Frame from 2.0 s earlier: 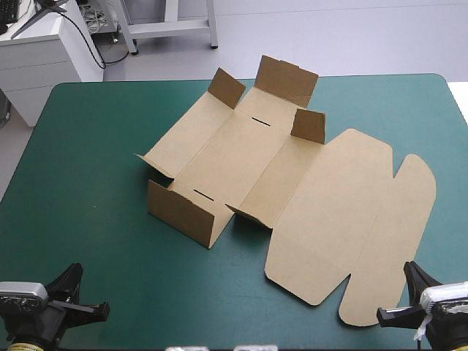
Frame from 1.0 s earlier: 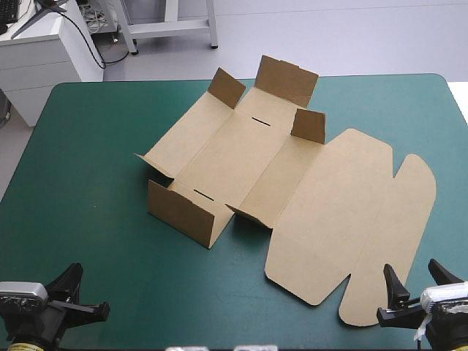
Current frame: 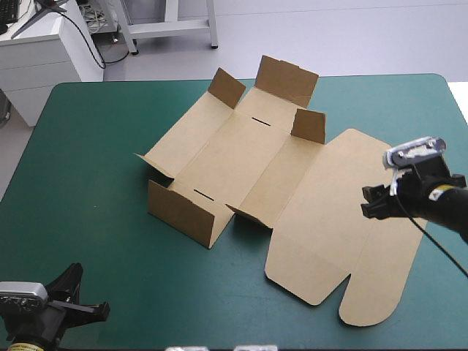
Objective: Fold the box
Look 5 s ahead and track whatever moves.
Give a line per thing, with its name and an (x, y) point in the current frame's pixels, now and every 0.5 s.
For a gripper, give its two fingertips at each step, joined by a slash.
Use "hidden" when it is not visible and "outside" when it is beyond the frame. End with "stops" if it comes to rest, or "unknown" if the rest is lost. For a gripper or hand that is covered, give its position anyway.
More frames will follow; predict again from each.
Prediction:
brown cardboard box: (295, 190) (295, 190) (295, 190) (293, 190) (284, 189) (258, 202) (232, 207) (228, 209) (232, 212) (237, 214) (237, 214)
left gripper: (75, 264)/(79, 264) (75, 264)/(79, 264) (75, 264)/(79, 264) (75, 264)/(79, 264) (75, 264)/(79, 264) (75, 264)/(79, 264) (75, 264)/(79, 264) (75, 264)/(79, 264) (75, 264)/(79, 264) (74, 264)/(79, 264) (53, 248)/(86, 248)
right gripper: (366, 190)/(404, 181) (343, 165)/(371, 157) (320, 140)/(337, 132) (306, 132)/(316, 124) (296, 132)/(301, 127) (269, 141)/(271, 137) (241, 142)/(242, 139) (246, 141)/(252, 137) (268, 141)/(282, 136) (291, 141)/(312, 135) (344, 177)/(379, 174)

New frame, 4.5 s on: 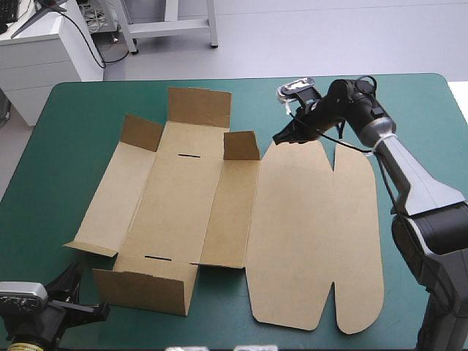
left gripper: (75, 264)/(79, 264) (54, 248)/(86, 248) (50, 208)/(88, 211) (71, 176)/(96, 182) (84, 185)/(97, 198) (96, 201)/(108, 211) (108, 206)/(118, 214) (121, 211)/(127, 216) (117, 212)/(121, 215) (112, 183)/(116, 186) (138, 153)/(141, 155)
right gripper: (290, 140)/(311, 135) (343, 176)/(377, 173) (369, 210)/(409, 207) (376, 231)/(408, 228) (384, 250)/(390, 247) (387, 260)/(393, 257) (387, 260)/(392, 258) (386, 261)/(392, 259) (386, 261)/(392, 259) (386, 262)/(391, 259) (383, 265)/(388, 263)

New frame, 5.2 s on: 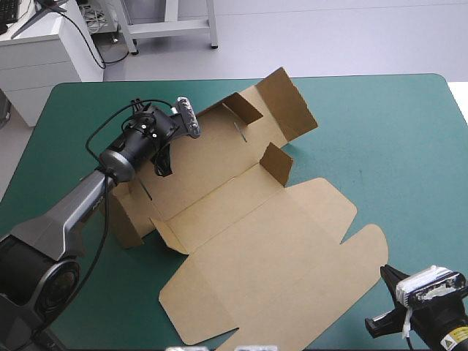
brown cardboard box: (247, 212) (255, 226) (259, 238) (255, 244) (255, 246) (255, 248) (255, 248) (255, 248) (254, 248) (250, 250) (248, 251)
left gripper: (153, 143)/(156, 145) (174, 142)/(176, 145) (186, 144)/(188, 148) (187, 150)/(188, 154) (188, 155)/(190, 159) stops
right gripper: (381, 268)/(387, 265) (380, 268)/(386, 265) (380, 268)/(385, 265) (379, 268)/(385, 265) (377, 268)/(387, 264) (369, 255)/(378, 251) (357, 192)/(361, 190) (345, 132)/(349, 129) (334, 129)/(338, 128) (336, 150)/(341, 151) (332, 173)/(336, 175)

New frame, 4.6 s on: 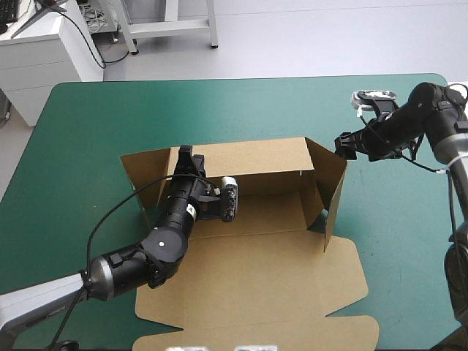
brown cardboard box: (250, 250) (248, 251) (248, 252) (248, 253) (247, 253) (246, 253) (250, 251) (261, 236) (268, 217) (269, 212) (265, 220)
left gripper: (189, 158)/(191, 162) (190, 158)/(192, 162) (191, 159)/(193, 163) (192, 159)/(194, 163) (191, 159)/(193, 162) (192, 158)/(193, 162) (198, 157)/(198, 170) (209, 161)/(206, 188) (214, 175)/(213, 205) (187, 174)/(190, 204) (130, 156)/(134, 179)
right gripper: (336, 154)/(341, 154) (330, 177)/(334, 179) (313, 197)/(315, 200) (294, 207)/(297, 210) (288, 197)/(301, 196) (297, 187)/(316, 182) (304, 180)/(311, 177) (309, 163)/(314, 161) (312, 142)/(317, 140) (311, 133)/(316, 131) (307, 137)/(312, 135)

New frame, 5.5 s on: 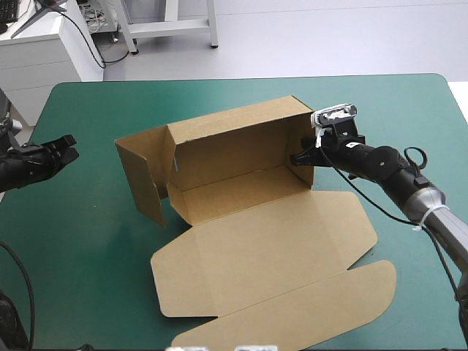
brown cardboard box: (261, 227) (265, 228) (269, 241) (271, 248) (275, 245) (277, 245) (276, 246) (276, 246) (276, 246) (276, 244) (275, 232)
right gripper: (303, 142)/(308, 140) (317, 137)/(322, 136) (323, 159)/(328, 158) (319, 170)/(324, 169) (314, 164)/(321, 163) (306, 154)/(325, 151) (309, 138)/(334, 134) (306, 146)/(332, 141) (301, 162)/(328, 157) (304, 170)/(323, 166) (318, 154)/(324, 152)

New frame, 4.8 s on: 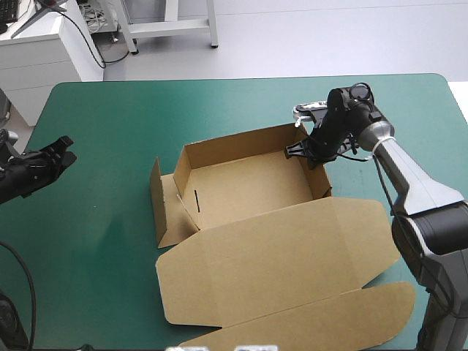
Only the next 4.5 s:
brown cardboard box: (276, 243) (272, 217) (244, 211) (235, 200) (259, 205) (268, 206) (270, 209) (272, 210) (270, 209) (262, 208)
left gripper: (68, 138)/(75, 157) (70, 140)/(77, 157) (85, 147)/(91, 158) (124, 159)/(125, 163) (149, 141)/(150, 145) (171, 140)/(172, 145) (179, 147)/(180, 152) (187, 152)/(187, 157) (195, 147)/(196, 153) (190, 140)/(192, 145)
right gripper: (311, 167)/(317, 165) (327, 137)/(333, 135) (311, 134)/(317, 132) (303, 122)/(309, 119) (307, 123)/(313, 121) (307, 123)/(313, 121) (304, 123)/(310, 121) (302, 123)/(308, 121) stops

